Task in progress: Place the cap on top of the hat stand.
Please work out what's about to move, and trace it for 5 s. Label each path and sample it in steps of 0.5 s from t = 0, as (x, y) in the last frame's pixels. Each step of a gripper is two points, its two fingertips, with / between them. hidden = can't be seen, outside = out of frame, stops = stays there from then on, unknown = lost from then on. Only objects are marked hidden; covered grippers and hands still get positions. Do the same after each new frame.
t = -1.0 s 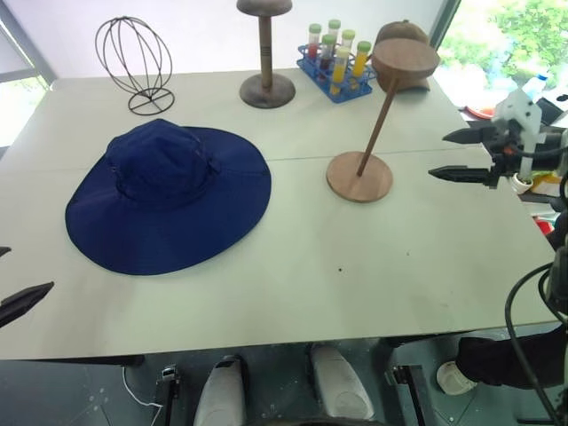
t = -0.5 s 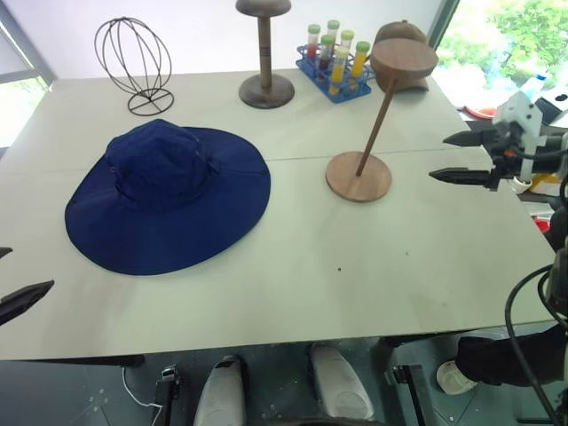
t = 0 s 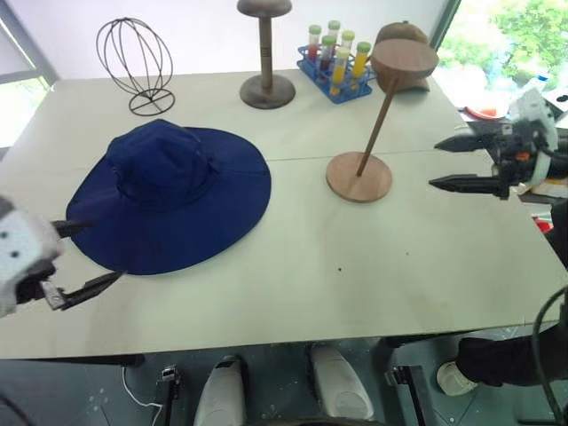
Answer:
navy wide-brim hat: (168, 196) (177, 192) (194, 177) (194, 162) (195, 151) (218, 114) (257, 60) (281, 55) (302, 52) (350, 56) (417, 78)
left gripper: (94, 224)/(125, 272) (167, 235)/(175, 280) (186, 208)/(198, 246) (176, 181)/(180, 193) (178, 173)/(181, 179) (191, 141)/(194, 149) (206, 89)/(210, 100) (231, 53)/(234, 61) (261, 35)/(264, 41) (297, 36)/(299, 42) (343, 49)/(343, 55)
right gripper: (433, 147)/(428, 182) (416, 190)/(415, 232) (412, 193)/(408, 236) (406, 187)/(401, 230) (406, 177)/(400, 220) (429, 156)/(419, 197) (463, 134)/(446, 176) (492, 119)/(469, 161) (513, 109)/(487, 152) (530, 111)/(501, 152) (545, 117)/(515, 157)

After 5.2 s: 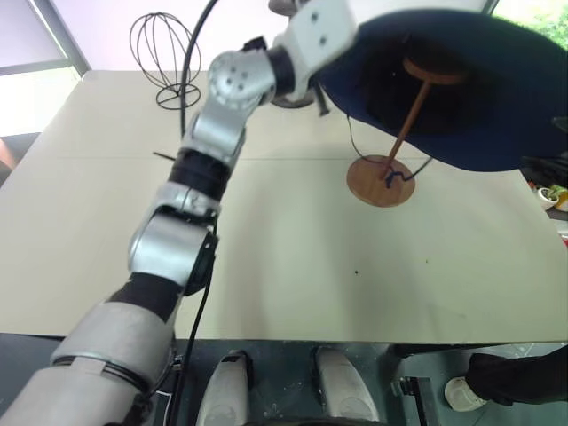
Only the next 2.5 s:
navy wide-brim hat: (448, 89) (424, 131) (399, 158) (393, 154) (403, 148) (409, 146)
left gripper: (364, 55)/(364, 60) (337, 128)/(336, 133) (320, 175)/(318, 179) (314, 174)/(313, 178) (311, 159)/(303, 185) (246, 123)/(256, 163)
right gripper: (551, 121)/(522, 160) (566, 154)/(541, 194) outside (566, 153)/(553, 189) (566, 146)/(548, 181) (566, 139)/(545, 175)

